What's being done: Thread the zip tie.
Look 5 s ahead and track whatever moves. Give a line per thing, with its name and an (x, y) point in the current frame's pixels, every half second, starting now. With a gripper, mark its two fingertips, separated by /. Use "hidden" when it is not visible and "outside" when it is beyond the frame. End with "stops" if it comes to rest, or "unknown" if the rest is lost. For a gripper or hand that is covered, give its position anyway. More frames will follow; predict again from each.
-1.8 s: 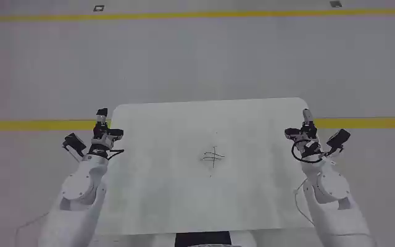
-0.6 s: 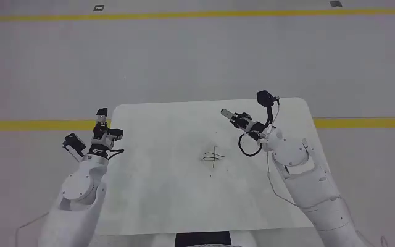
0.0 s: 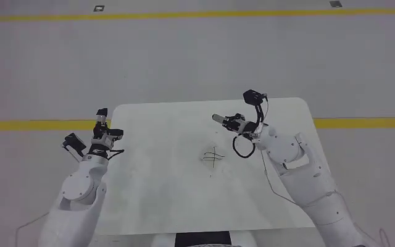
robot's right gripper: (212, 116)/(235, 120) (206, 132)/(234, 125) (207, 141)/(236, 127) (203, 149)/(231, 133) (192, 165)/(219, 150) (189, 160)/(218, 151) (189, 154)/(219, 149) (190, 155)/(218, 153) (190, 156)/(219, 156) (192, 156)/(220, 154) (204, 155)/(213, 154)

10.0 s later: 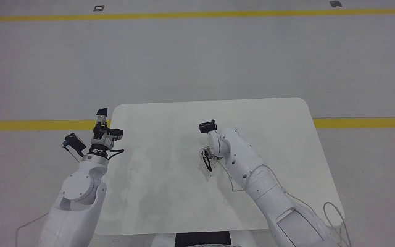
black zip tie: (215, 154) (212, 153) (209, 151) (201, 145) (187, 134) (173, 122) (168, 116) (162, 111) (159, 114) stops
robot's left gripper: (118, 131)/(103, 110) (118, 131)/(103, 110) (118, 131)/(103, 110) (118, 131)/(103, 110) (120, 129)/(105, 108) (126, 125)/(112, 108) (141, 128)/(122, 110) (150, 130)/(133, 113) (150, 129)/(133, 114) (154, 129)/(139, 115) (154, 127)/(143, 116)
robot's right gripper: (209, 155)/(216, 154) (212, 153)/(212, 153) (208, 153)/(209, 153) (203, 147)/(203, 147) (193, 144)/(193, 144) (173, 121)/(173, 121) (165, 109)/(165, 109) (160, 110)/(160, 110) (158, 112)/(158, 112) (158, 115)/(158, 115) (158, 115)/(159, 115)

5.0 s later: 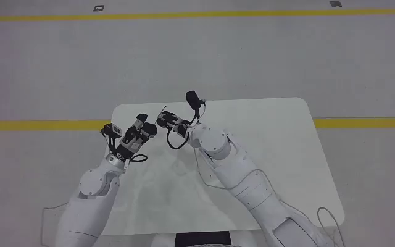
black zip tie: (159, 117) (157, 117) (156, 117) (154, 117) (150, 122) (149, 132) (152, 143) (156, 148) (162, 152) stops
robot's left gripper: (154, 127)/(143, 116) (154, 125)/(148, 118) (152, 123)/(151, 122) (151, 124)/(150, 124) (143, 126)/(142, 126) (141, 133)/(141, 133) (144, 151)/(144, 151) (145, 152)/(145, 151) (152, 154)/(151, 154) stops
robot's right gripper: (158, 115)/(159, 115) (157, 116)/(157, 116) (156, 117)/(156, 117) (155, 118)/(156, 118) (159, 108)/(170, 126) (160, 111)/(170, 130) (174, 117)/(174, 142) (174, 117)/(174, 141) (180, 120)/(180, 146) (180, 125)/(180, 150) (174, 135)/(174, 152)

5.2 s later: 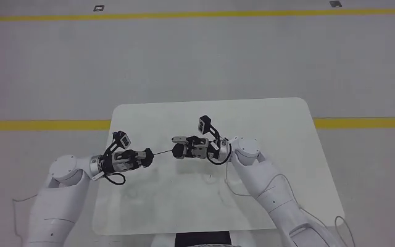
black zip tie: (163, 153) (163, 153) (163, 153) (163, 153) (163, 153) (163, 152) (164, 152) (164, 152) (162, 152) (160, 151) (149, 148)
robot's left gripper: (153, 155)/(153, 155) (153, 155)/(153, 155) (153, 155)/(153, 155) (153, 155)/(153, 155) (153, 155)/(153, 155) (153, 155)/(153, 155) (153, 155)/(153, 155) (156, 162)/(151, 149) (155, 167)/(145, 146) (154, 164)/(143, 145) (149, 154)/(132, 135)
robot's right gripper: (173, 138)/(173, 151) (174, 144)/(174, 154) (173, 145)/(174, 151) (174, 145)/(174, 147) (173, 146)/(174, 149) (173, 148)/(173, 149) (173, 148)/(173, 149) (174, 147)/(174, 148) (172, 147)/(172, 148) (171, 146)/(171, 147) (158, 139)/(158, 139)

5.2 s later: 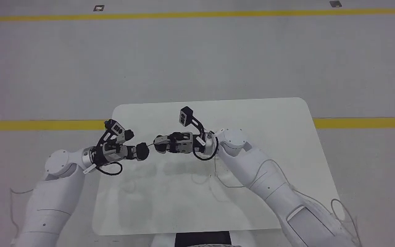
robot's left gripper: (149, 151)/(130, 133) (150, 149)/(132, 131) (151, 150)/(134, 131) (151, 151)/(138, 135) (151, 147)/(147, 141) (150, 145)/(148, 142) (150, 144)/(149, 143) (150, 144)/(150, 144) (147, 146)/(147, 146) stops
robot's right gripper: (153, 142)/(153, 142) (151, 139)/(152, 139) (151, 141)/(151, 141) (153, 142)/(153, 142) (152, 144)/(152, 144) (153, 142)/(153, 142) (152, 142)/(152, 143) (151, 143)/(151, 143) (161, 130)/(167, 144) (170, 126)/(180, 144) (175, 152)/(202, 149)

